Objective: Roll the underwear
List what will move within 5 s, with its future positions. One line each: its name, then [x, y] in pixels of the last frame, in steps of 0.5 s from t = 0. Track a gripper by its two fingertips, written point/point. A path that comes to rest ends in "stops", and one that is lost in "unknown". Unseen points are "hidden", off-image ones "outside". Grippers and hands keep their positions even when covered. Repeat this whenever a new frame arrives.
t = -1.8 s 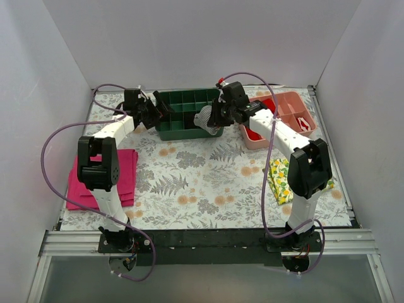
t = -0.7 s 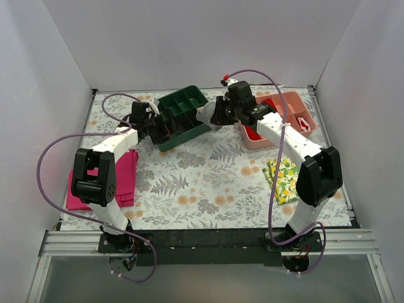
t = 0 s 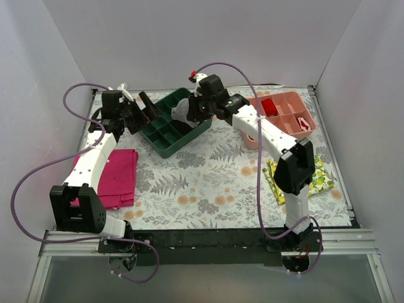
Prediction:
grey striped underwear: [184, 112] [175, 122] [169, 130] [168, 130] [171, 133] [175, 138] [180, 142] [183, 144] [185, 146] stops
green divided tray: [175, 122] [174, 122] [173, 122] [173, 122] [176, 124] [178, 126] [181, 130] [183, 131] stops
robot's left gripper: [147, 125]/[163, 113] [121, 136]/[135, 121] [124, 138]/[137, 123] [125, 140]/[138, 125] [126, 140]/[139, 125] [129, 142]/[141, 127] [130, 142]/[142, 127] [130, 143]/[142, 129] stops
robot's right gripper: [188, 118]/[192, 117] [179, 127]/[183, 125] [172, 137]/[176, 135] [172, 136]/[175, 134] [174, 136]/[177, 135] [178, 139]/[182, 138] [184, 149]/[188, 147] [185, 150]/[195, 143] [189, 142]/[189, 142] [178, 147]/[178, 147] [175, 150]/[175, 150]

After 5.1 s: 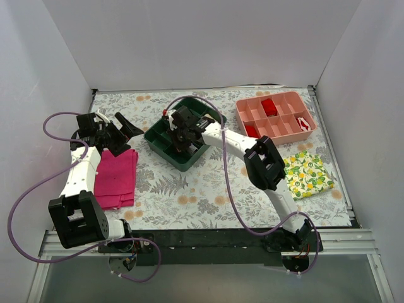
robot's right gripper: [175, 150]/[175, 150] [180, 138]/[180, 138] [182, 142]/[182, 142] [181, 145]/[181, 145] [180, 144]/[180, 144] [188, 142]/[188, 142] [195, 152]/[195, 152] [193, 151]/[193, 151] [184, 150]/[184, 150] [180, 149]/[180, 149] [179, 148]/[179, 148]

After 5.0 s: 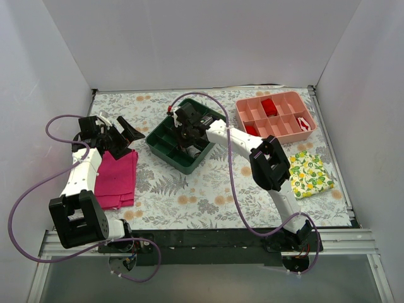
grey striped underwear: [191, 150] [191, 149] [192, 148] [193, 146] [194, 144] stops
robot's right gripper: [179, 148]/[179, 148] [180, 145]/[180, 145] [181, 143]/[181, 143] [184, 141]/[184, 141] [187, 138]/[187, 138] [186, 142]/[186, 142] [186, 144]/[186, 144] [188, 137]/[188, 137] [198, 146]/[198, 146] [199, 149]/[199, 149] [205, 139]/[215, 135]

